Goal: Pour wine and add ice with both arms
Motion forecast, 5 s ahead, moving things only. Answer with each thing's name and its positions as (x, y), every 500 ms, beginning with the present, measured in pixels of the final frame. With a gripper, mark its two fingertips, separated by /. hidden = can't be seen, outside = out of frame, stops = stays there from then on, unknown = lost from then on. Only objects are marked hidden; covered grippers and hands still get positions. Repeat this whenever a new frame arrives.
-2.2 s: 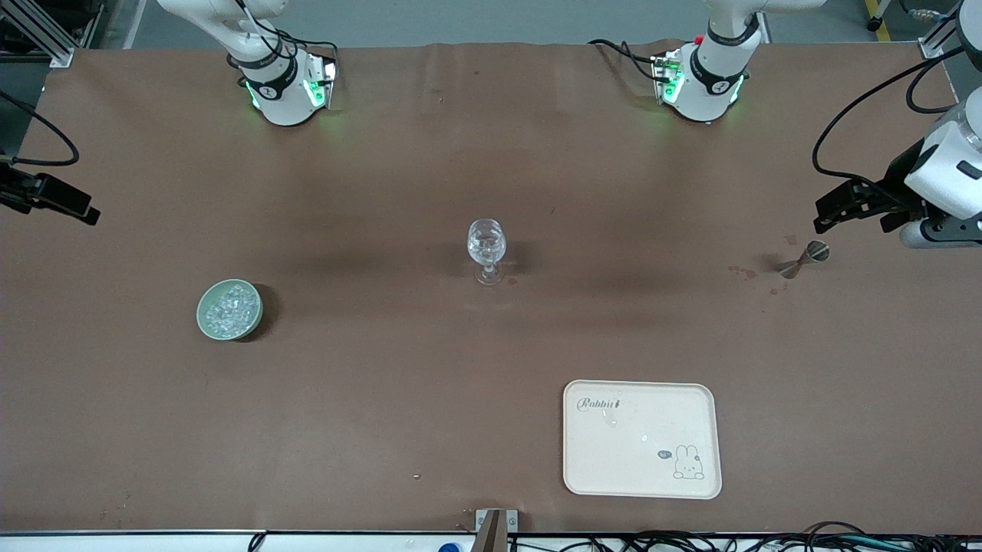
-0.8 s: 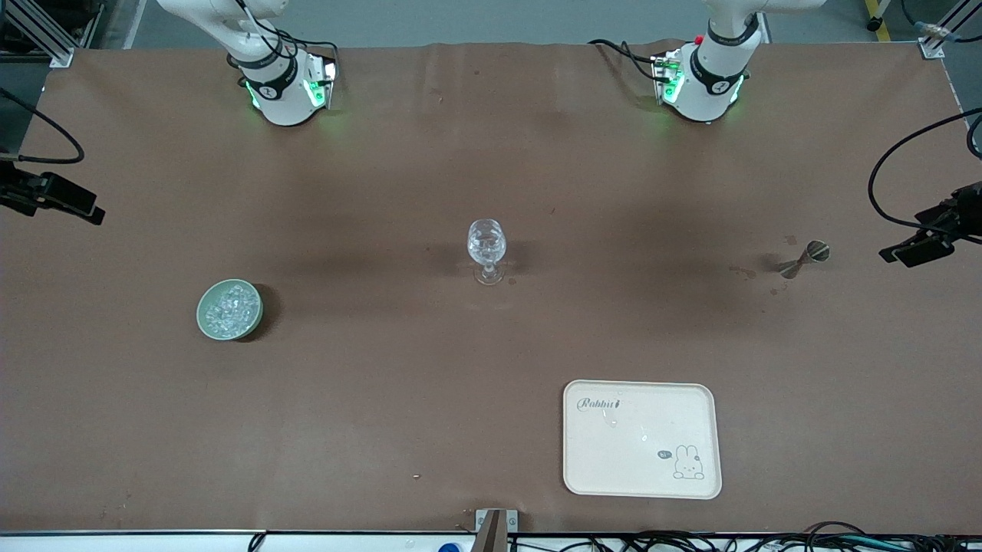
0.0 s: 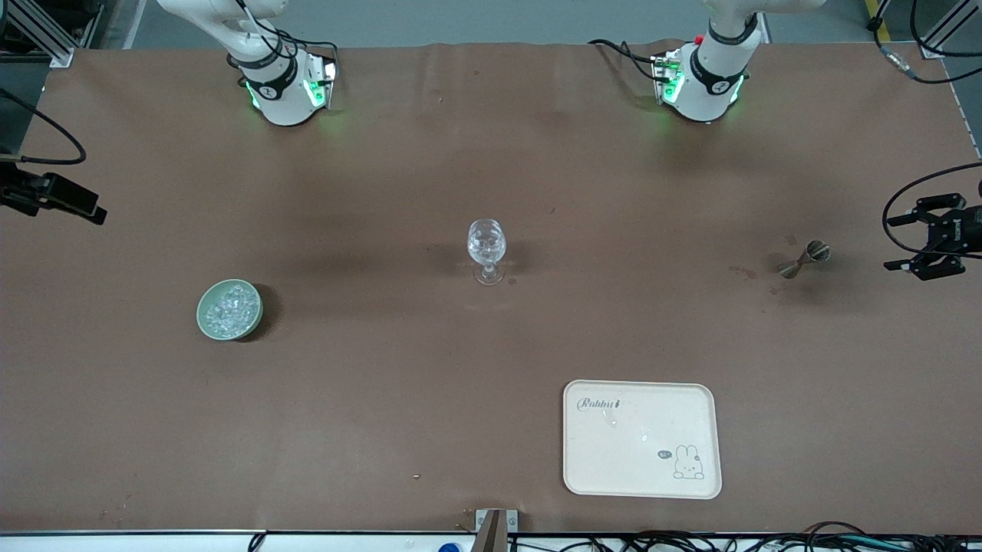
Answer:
steel jigger: (804, 259) (804, 259) (804, 259) (804, 259) (804, 259) (804, 259) (804, 259) (804, 259) (808, 258) (793, 257) (692, 257)
robot's left gripper: (886, 266)/(888, 225) (854, 270)/(853, 232) (827, 270)/(823, 233) (815, 271)/(806, 237) (814, 274)/(803, 240) (811, 274)/(799, 243) (806, 279)/(794, 251) (797, 270)/(793, 260) (814, 268)/(809, 258) (787, 263)/(784, 251) (683, 270)/(682, 259)
robot's right gripper: (41, 211)/(102, 218) (41, 211)/(103, 218) (41, 211)/(103, 218) (45, 215)/(106, 223) (107, 266)/(159, 272) (169, 294)/(213, 299) (199, 301)/(233, 302) (211, 301)/(236, 301) (215, 303)/(238, 303) stops

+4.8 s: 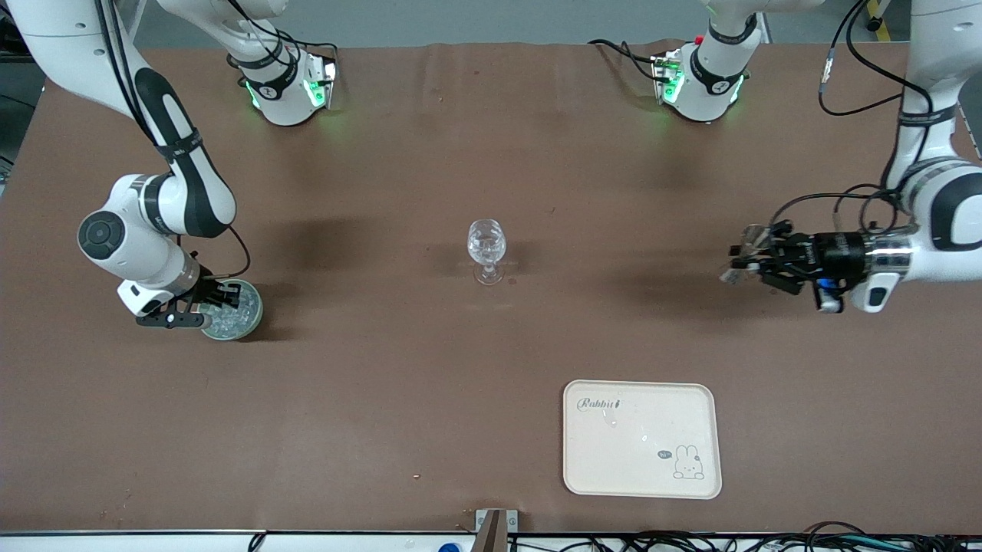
steel jigger: (744, 256) (616, 259) (565, 256) (538, 253) (518, 251) (516, 254) (516, 248) (518, 242) (521, 238) (527, 242) (567, 277)
clear ice cube: (236, 304) (230, 301) (191, 274) (141, 240) (107, 217) (110, 221) (112, 221) (113, 219) (151, 216) (245, 221) (343, 233)
robot's left gripper: (734, 263)/(732, 251) (602, 278)/(602, 266) (523, 267)/(524, 256) (519, 264)/(522, 254) (515, 261)/(518, 252) (510, 264)/(514, 257) (510, 257)/(515, 250) (516, 250)/(522, 244) (520, 247)/(527, 241) (521, 246)/(525, 239) (561, 281)/(563, 271)
robot's right gripper: (222, 303)/(234, 303) (219, 302)/(231, 302) (181, 294)/(195, 295) (127, 249)/(143, 251) (85, 214)/(103, 215) (91, 217)/(108, 219) (92, 217)/(110, 219) (94, 217)/(111, 218) (125, 212)/(141, 214) (229, 214)/(245, 218) (330, 236)/(344, 239)

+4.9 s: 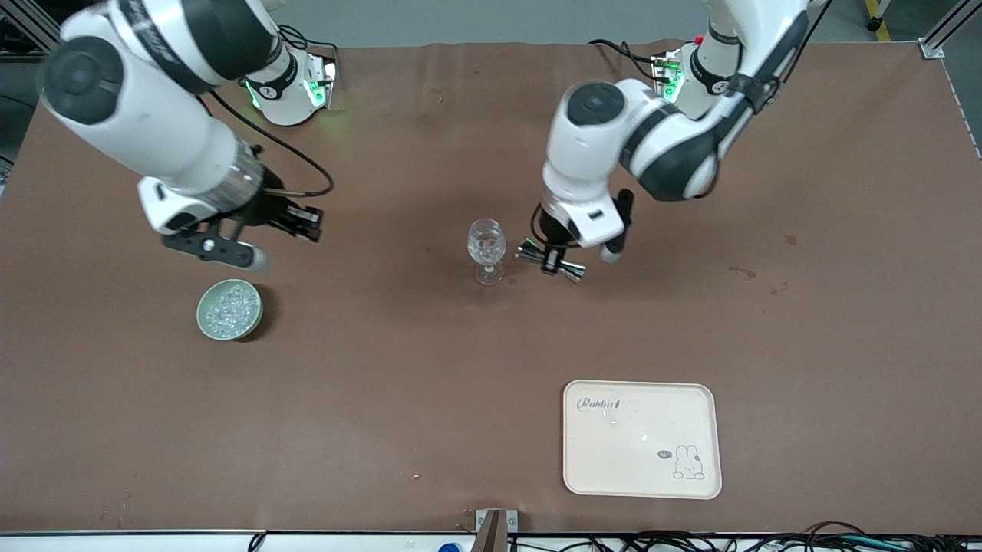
steel jigger: (551, 262) (612, 318) (673, 374) (690, 410) (678, 440) stops
clear ice cube: (319, 235) (410, 227) (501, 220) (504, 226) (499, 233) (497, 236) (491, 241) stops
robot's left gripper: (546, 270)/(549, 262) (621, 322)/(620, 311) (679, 381)/(675, 370) (700, 424)/(694, 415) (674, 449)/(668, 440) (675, 462)/(660, 444) (709, 469)/(677, 428) (719, 445)/(714, 403) (766, 441)/(784, 404) (823, 359)/(869, 341) (852, 254)/(914, 249)
robot's right gripper: (298, 231)/(313, 234) (425, 228)/(438, 233) (480, 216)/(492, 220) (482, 223)/(495, 228) (475, 231)/(487, 236) (467, 230)/(492, 239) (457, 233)/(493, 247) (306, 231)/(357, 255) (127, 219)/(187, 238) (28, 219)/(91, 229) (23, 213)/(87, 223)

